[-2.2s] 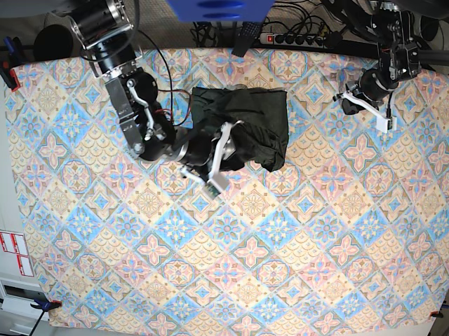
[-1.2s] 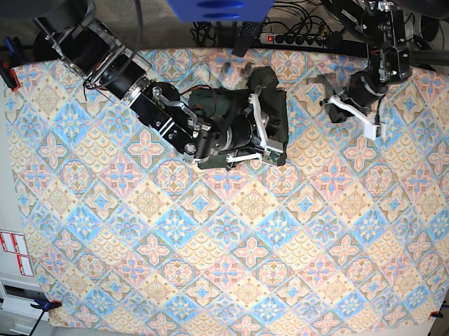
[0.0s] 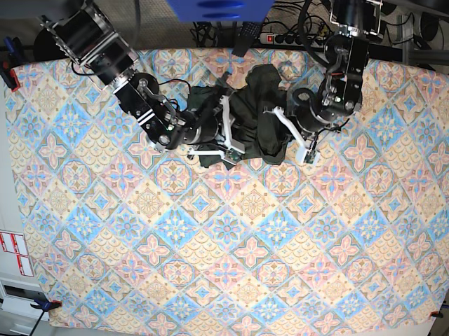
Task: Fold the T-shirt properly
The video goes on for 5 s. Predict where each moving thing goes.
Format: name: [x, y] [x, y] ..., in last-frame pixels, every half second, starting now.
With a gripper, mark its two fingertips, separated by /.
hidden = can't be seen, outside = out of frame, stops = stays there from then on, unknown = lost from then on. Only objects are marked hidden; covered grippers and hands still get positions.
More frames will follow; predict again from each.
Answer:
dark green T-shirt: [241, 121] [241, 121] [240, 121] [239, 121] [239, 121] [239, 121] [239, 123] [237, 127] [236, 130] [236, 130] [235, 135]
robot's left gripper: [280, 132]/[279, 132] [289, 153]/[288, 153] [256, 123]/[256, 123] [281, 158]/[280, 157] [305, 163]/[304, 163] [264, 114]/[263, 113] [260, 101]/[260, 101] [276, 102]/[276, 101] [306, 132]/[305, 132] [260, 99]/[259, 98] [269, 101]/[268, 101]
robot's right gripper: [233, 114]/[229, 120] [217, 108]/[213, 114] [209, 126]/[205, 131] [205, 118]/[201, 123] [215, 126]/[211, 132] [225, 141]/[221, 147] [244, 138]/[240, 144] [230, 153]/[226, 159] [216, 182]/[211, 188] [193, 168]/[189, 173] [186, 157]/[183, 160]

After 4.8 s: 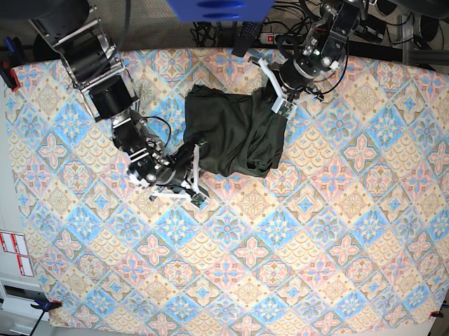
dark green T-shirt: [236, 131] [233, 141] [225, 155] [222, 158] [222, 159] [223, 158] [224, 157] stops
robot's left gripper: [265, 94]/[264, 93] [276, 129]/[276, 129] [262, 179]/[261, 179] [244, 198]/[244, 197] [248, 143]/[248, 143] [259, 124]/[259, 124] [260, 125]/[260, 125] [274, 123]/[274, 123] [276, 146]/[275, 145] [250, 147]/[249, 147] [259, 143]/[258, 142]
robot's right gripper: [190, 164]/[186, 167] [177, 140]/[174, 143] [176, 111]/[174, 114] [144, 134]/[141, 137] [171, 159]/[168, 162] [193, 155]/[190, 158] [213, 123]/[211, 126] [194, 109]/[192, 111] [176, 145]/[174, 146] [197, 177]/[196, 179] [195, 173]/[193, 174]

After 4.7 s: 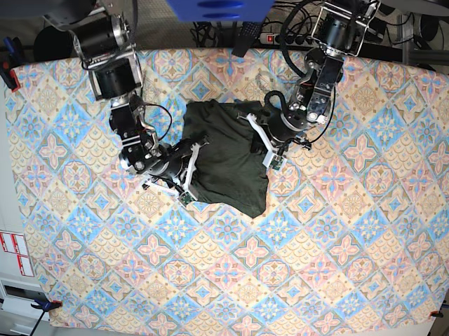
dark green T-shirt: [225, 155] [226, 156] [227, 156] [227, 156] [227, 157] [211, 163] [183, 172] [155, 179] [138, 183] [136, 183] [131, 183]
robot's left gripper: [255, 144]/[255, 144] [259, 143]/[258, 142] [254, 137]/[254, 137] [318, 148]/[318, 148] [359, 150]/[358, 150] [358, 147]/[357, 147] [357, 147]/[357, 147] [356, 148]/[356, 148] [352, 148]/[351, 148] [348, 147]/[347, 147] [340, 142]/[340, 142]
robot's right gripper: [194, 164]/[192, 165] [195, 176]/[193, 177] [205, 173]/[203, 175] [242, 148]/[240, 150] [259, 128]/[257, 129] [256, 125]/[255, 126] [217, 143]/[216, 144] [181, 150]/[180, 150] [159, 154]/[158, 154] [159, 156]/[158, 156] [157, 173]/[156, 173]

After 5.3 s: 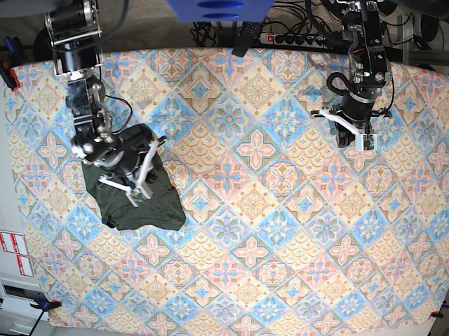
robot's left gripper: [335, 141]/[335, 141] [335, 141]/[334, 141] [335, 142]/[335, 142] [335, 142]/[335, 142] [330, 142]/[329, 142] [329, 142]/[328, 142] [329, 141]/[328, 141] [329, 110]/[329, 110] [331, 48]/[330, 48] [331, 3]/[331, 3] outside
robot's right gripper: [154, 168]/[153, 168] [107, 151]/[106, 151] [116, 145]/[116, 145] [118, 132]/[117, 132] [122, 124]/[122, 124] [146, 131]/[146, 131] [151, 129]/[150, 129] [136, 103]/[135, 104] [106, 48]/[105, 48] outside outside

